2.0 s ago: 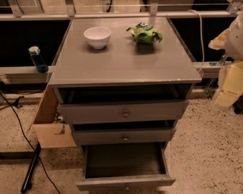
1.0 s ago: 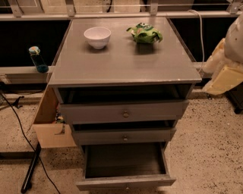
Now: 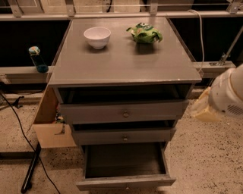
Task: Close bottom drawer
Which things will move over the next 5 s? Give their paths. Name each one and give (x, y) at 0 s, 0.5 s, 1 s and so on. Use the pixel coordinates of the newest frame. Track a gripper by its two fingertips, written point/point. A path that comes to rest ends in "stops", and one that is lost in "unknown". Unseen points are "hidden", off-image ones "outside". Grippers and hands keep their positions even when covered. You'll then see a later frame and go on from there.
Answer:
robot gripper with yellow fingers: (191, 108)/(192, 115) (185, 125)/(186, 131) (181, 140)/(182, 146) (175, 159)/(176, 165) (167, 175)/(168, 180) (165, 177)/(166, 182) (167, 182)/(168, 187) (171, 185)/(172, 189) (174, 187)/(174, 191) (173, 190)/(174, 192) (171, 191)/(172, 192)

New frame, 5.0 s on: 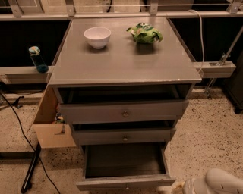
robot gripper with yellow fingers: (171, 191)/(172, 192) (168, 192)/(169, 192) (163, 192)/(164, 192) (159, 192)/(160, 192) (158, 192)/(158, 192) (156, 192)/(156, 192) (152, 190)/(152, 192) (148, 187)/(148, 190) (146, 185)/(146, 189) (145, 184)/(145, 187) (144, 181)/(144, 185)

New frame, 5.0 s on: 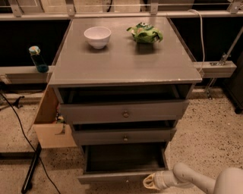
grey wooden drawer with knob: (126, 163) (125, 163) (125, 163) (125, 162) (125, 161) (125, 159) (125, 156) (125, 154) (124, 152) stops
robot gripper with yellow fingers: (144, 181)/(144, 185) (143, 177)/(144, 180) (143, 177)/(143, 180) (142, 176)/(142, 179) (141, 174)/(141, 177) (139, 171)/(140, 174) (139, 166)/(139, 169) (137, 163)/(138, 166) (136, 162)/(137, 166) (134, 158)/(134, 161) (133, 156)/(134, 160)

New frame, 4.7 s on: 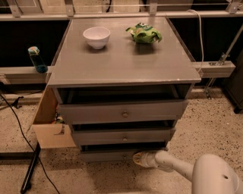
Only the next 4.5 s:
robot gripper with yellow fingers: (133, 156)/(134, 160) (133, 156)/(134, 160) (133, 156)/(134, 160) (133, 156)/(134, 160) (134, 157)/(134, 160) (134, 158)/(134, 161) (136, 161)/(137, 164) (139, 164)/(139, 168) stops

